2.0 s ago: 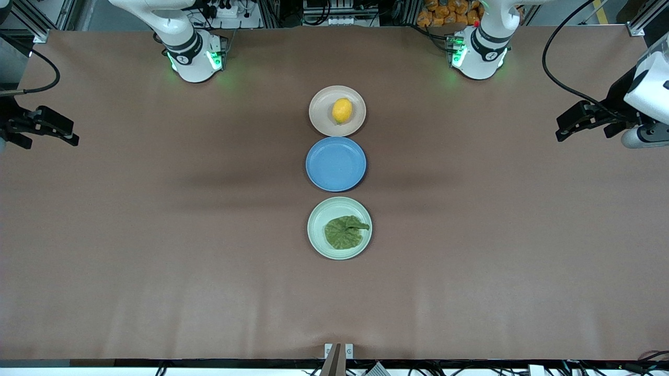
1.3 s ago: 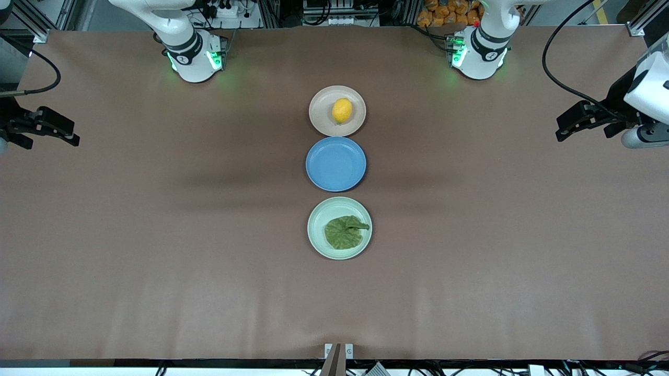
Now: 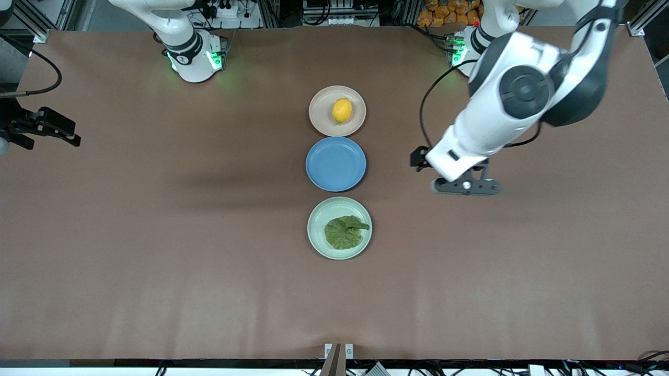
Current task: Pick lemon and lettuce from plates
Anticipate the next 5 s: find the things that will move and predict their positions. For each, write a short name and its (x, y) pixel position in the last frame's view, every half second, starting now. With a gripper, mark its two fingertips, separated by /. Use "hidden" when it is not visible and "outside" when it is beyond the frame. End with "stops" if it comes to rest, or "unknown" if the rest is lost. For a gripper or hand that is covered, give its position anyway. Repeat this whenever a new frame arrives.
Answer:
green lettuce leaf: (345, 232) (345, 232) (345, 232) (345, 232) (345, 232) (345, 232) (345, 232) (345, 232) (345, 232) (347, 235) (363, 242)
robot's left gripper: (419, 168)/(455, 170) (386, 184)/(420, 187) (356, 197)/(386, 202) (344, 203)/(369, 209) (336, 210)/(359, 216) (338, 211)/(359, 218) (339, 217)/(359, 224) (342, 224)/(361, 231) (342, 225)/(359, 231) (347, 227)/(348, 227) (360, 232)/(361, 232)
robot's right gripper: (35, 145)/(78, 142) (36, 145)/(78, 142) (50, 149)/(92, 145) (56, 150)/(97, 145) stops

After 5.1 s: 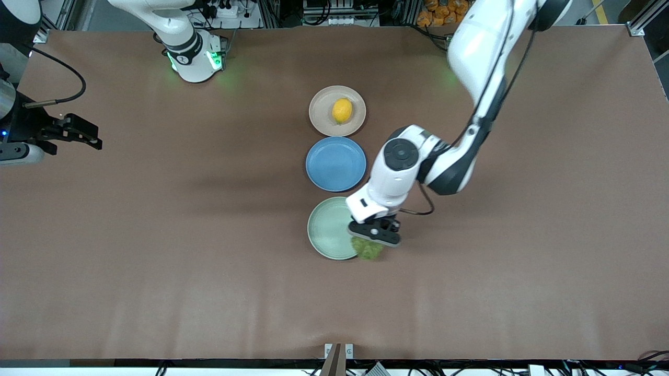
green lettuce leaf: (368, 244) (418, 245) (467, 245) (497, 245) stops
robot's left gripper: (369, 233)/(369, 233) (431, 238)/(432, 238) (501, 245)/(502, 245) (500, 241)/(500, 241) (496, 242)/(512, 243) (509, 232)/(543, 236) (535, 206)/(576, 208) (550, 181)/(592, 180) (555, 165)/(597, 161) (563, 156)/(607, 152) (576, 152)/(620, 146)
robot's right gripper: (58, 150)/(99, 145) (60, 150)/(101, 146) (61, 150)/(102, 146) (61, 150)/(102, 146) (61, 150)/(102, 146) (61, 150)/(102, 146) (61, 151)/(102, 146) (61, 151)/(102, 146) (61, 150)/(102, 146) (62, 150)/(102, 146) (84, 151)/(124, 144)

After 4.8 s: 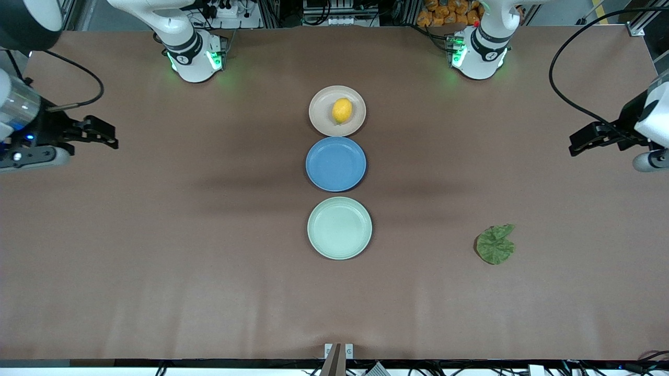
yellow lemon: (342, 110) (342, 110) (342, 110) (342, 110) (342, 110) (342, 110) (342, 110) (342, 110) (342, 110) (342, 110) (334, 125)
robot's right gripper: (74, 151)/(114, 145) (112, 151)/(149, 142) (136, 153)/(171, 143) (162, 150)/(197, 140) (212, 143)/(245, 133) (274, 130)/(305, 123) (324, 114)/(352, 112) (332, 108)/(358, 109) (328, 106)/(353, 108) (334, 111)/(351, 112) (331, 121)/(350, 124)

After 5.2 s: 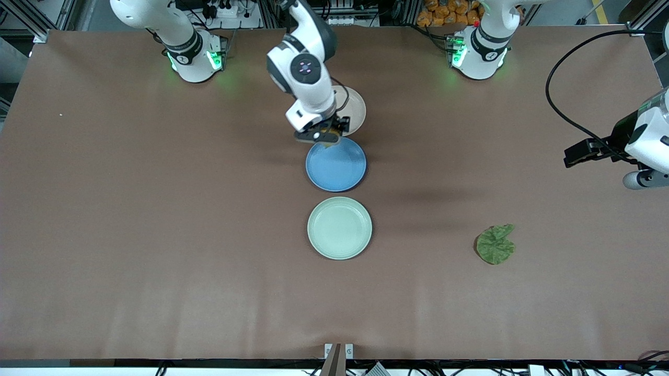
yellow lemon: (329, 135) (291, 166) (234, 189) (183, 208) (156, 215) stops
robot's left gripper: (568, 164)/(610, 158) (560, 169)/(602, 164) (557, 170)/(599, 166) (553, 170)/(595, 166) (547, 170)/(589, 167) (545, 171)/(587, 168) (545, 172)/(587, 169) (547, 172)/(589, 169) (557, 172)/(601, 168) stops
robot's right gripper: (321, 131)/(341, 133) (282, 162)/(302, 163) (222, 190)/(243, 188) (170, 205)/(191, 201) (145, 212)/(166, 208) (146, 219)/(165, 214) (142, 222)/(168, 216) (139, 228)/(166, 220) (138, 229)/(165, 221) stops

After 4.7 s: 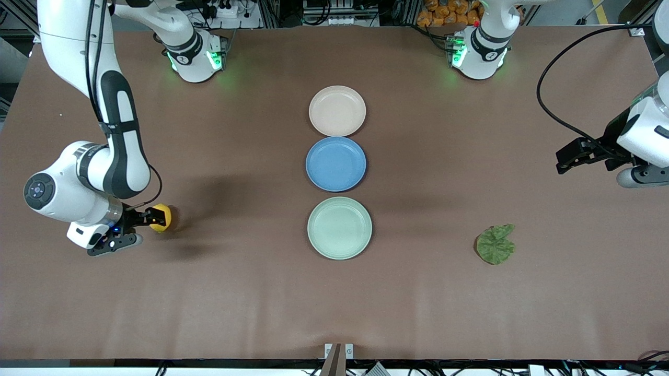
robot's left gripper: (560, 170)/(605, 167) (562, 169)/(607, 166) (565, 170)/(609, 166) (564, 169)/(609, 166) (564, 169)/(609, 166) (564, 169)/(609, 166) (565, 170)/(610, 166) (567, 170)/(611, 166) (567, 169)/(612, 165) (563, 161)/(608, 157) (565, 155)/(611, 152)
robot's right gripper: (135, 232)/(163, 223) (135, 232)/(163, 223) (133, 234)/(161, 224) (130, 235)/(158, 224) (131, 234)/(159, 223) (131, 230)/(159, 218) (124, 212)/(156, 202) (83, 184)/(122, 173) (45, 153)/(91, 146) stops

